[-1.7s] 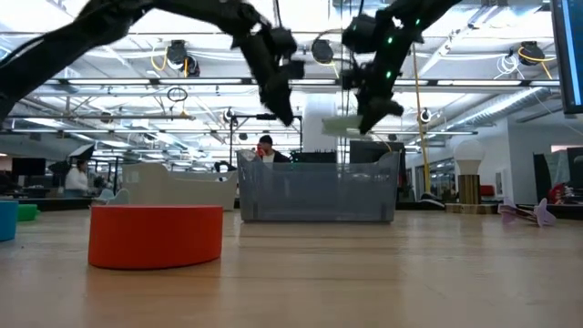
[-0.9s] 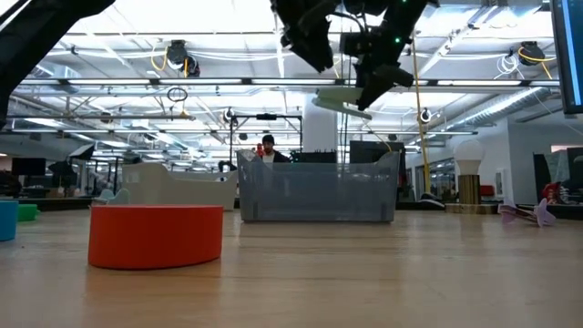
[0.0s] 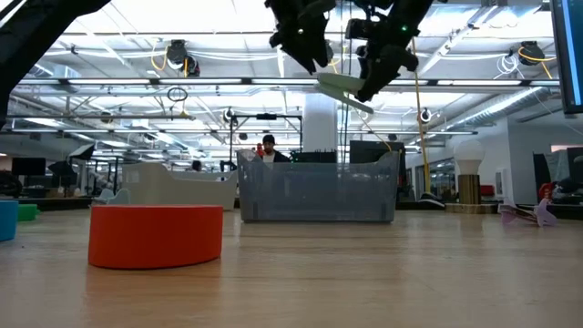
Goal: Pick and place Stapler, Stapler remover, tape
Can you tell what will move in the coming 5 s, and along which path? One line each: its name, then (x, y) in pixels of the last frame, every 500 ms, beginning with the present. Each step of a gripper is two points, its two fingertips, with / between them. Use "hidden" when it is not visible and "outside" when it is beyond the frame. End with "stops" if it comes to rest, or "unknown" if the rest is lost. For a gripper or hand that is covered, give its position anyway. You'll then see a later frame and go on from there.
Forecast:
pale green stapler: (343, 89) (331, 78) (324, 72) (318, 70) (286, 53) (255, 36) (171, 33) (5, 18) hidden hidden hidden
robot's left gripper: (316, 68)/(326, 64) (315, 72)/(326, 68) (316, 76)/(324, 72) (316, 81)/(321, 79) (278, 79)/(282, 78) (244, 36)/(253, 30) (147, 29)/(164, 23) outside outside outside outside
robot's right gripper: (361, 101)/(358, 99) (344, 87)/(341, 85) (340, 82)/(337, 79) (342, 83)/(336, 78) (354, 90)/(348, 79) (374, 106)/(369, 99) (391, 83)/(390, 77) (393, 68)/(394, 66) (394, 48)/(390, 56) (399, 37)/(395, 46) (400, 36)/(395, 45)

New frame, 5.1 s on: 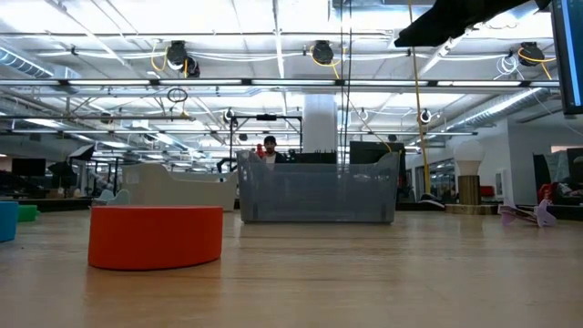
robot's left gripper: outside outside outside outside (69, 81)/(80, 79) (39, 123)/(56, 129) (4, 180)/(37, 192) outside/(23, 220) (10, 216)/(20, 219) (18, 214)/(26, 216) (60, 140)/(67, 140)

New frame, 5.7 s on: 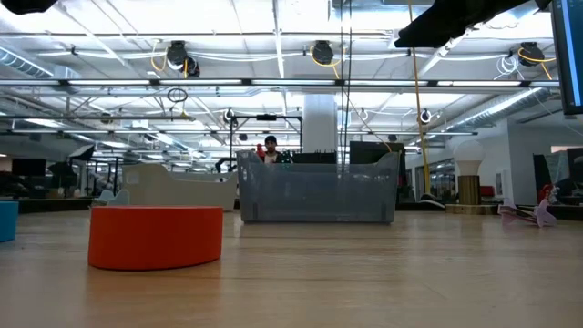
robot's left gripper: outside outside outside outside outside outside (86, 41)/(105, 35) (245, 32)/(247, 30) (293, 43)/(293, 43) (287, 80)/(287, 80) (280, 91)/(283, 87)
robot's right gripper: (400, 36)/(396, 46) (400, 36)/(395, 46) (400, 36)/(395, 46) (400, 36)/(395, 46) (400, 36)/(395, 46) (400, 36)/(395, 46) (402, 38)/(397, 48) (434, 63)/(425, 73) (478, 92)/(465, 103) (545, 101)/(521, 121) outside/(541, 135)

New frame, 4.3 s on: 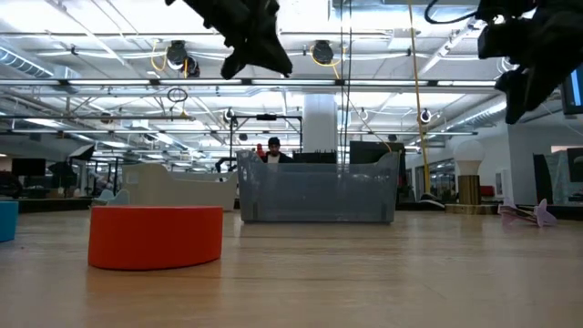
green staple remover: hidden hidden hidden hidden hidden hidden hidden hidden hidden (527, 135) (405, 58)
robot's left gripper: (291, 72)/(292, 70) (283, 87)/(285, 84) (275, 108)/(279, 105) (275, 112)/(279, 109) (275, 113)/(278, 110) (275, 113)/(278, 109) (275, 113)/(278, 110) (274, 113)/(278, 110) (276, 111)/(280, 108) (287, 99)/(290, 95) (313, 53)/(315, 45)
robot's right gripper: (528, 110)/(512, 123) (570, 109)/(533, 129) outside/(547, 144) outside outside outside outside outside outside (525, 127)/(522, 131) (399, 45)/(398, 51)

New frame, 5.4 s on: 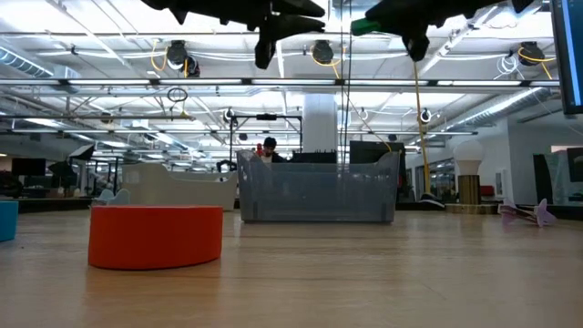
green staple remover: (366, 26) (361, 17) (350, 43) (342, 61) (340, 67) (329, 67) (277, 69) (225, 71) (117, 63) (3, 50) hidden
robot's left gripper: (323, 22)/(324, 13) (322, 28)/(325, 14) (318, 36)/(325, 18) (317, 63)/(326, 53) (330, 77)/(339, 70) (334, 82)/(342, 74) (339, 77)/(341, 74) (267, 112)/(269, 110) (113, 60)/(116, 58) outside outside
robot's right gripper: (367, 19)/(366, 26) (362, 12)/(361, 19) (353, 38)/(353, 42) (342, 58)/(341, 61) (341, 63)/(341, 66) (341, 60)/(341, 64) (341, 60)/(341, 65) (358, 58)/(356, 66) (367, 66)/(364, 72) stops

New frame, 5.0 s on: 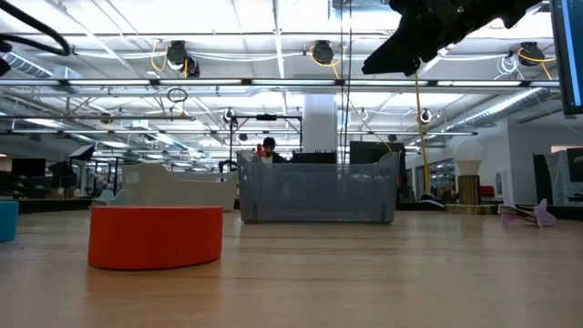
robot's left gripper: outside outside outside outside outside outside (125, 73)/(137, 61) (167, 73)/(176, 62) (179, 72)/(187, 63) (185, 67)/(193, 57) (183, 65)/(190, 55)
robot's right gripper: (366, 66)/(365, 72) (364, 62)/(363, 69) (364, 62)/(363, 69) (364, 62)/(363, 69) (364, 62)/(363, 69) (395, 94)/(391, 99) (520, 100)/(503, 116) outside outside outside outside

